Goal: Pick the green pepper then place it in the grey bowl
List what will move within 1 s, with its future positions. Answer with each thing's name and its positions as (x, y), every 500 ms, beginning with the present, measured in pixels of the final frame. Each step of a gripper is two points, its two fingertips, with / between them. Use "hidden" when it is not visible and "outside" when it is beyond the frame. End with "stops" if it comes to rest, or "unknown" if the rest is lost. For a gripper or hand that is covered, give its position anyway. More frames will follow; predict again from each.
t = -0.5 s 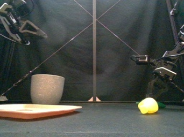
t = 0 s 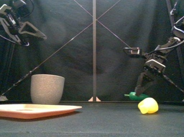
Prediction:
green pepper: (139, 97) (103, 69) (82, 59)
right gripper: (137, 96)/(136, 95) (100, 67)/(100, 66) (80, 57)/(79, 56)

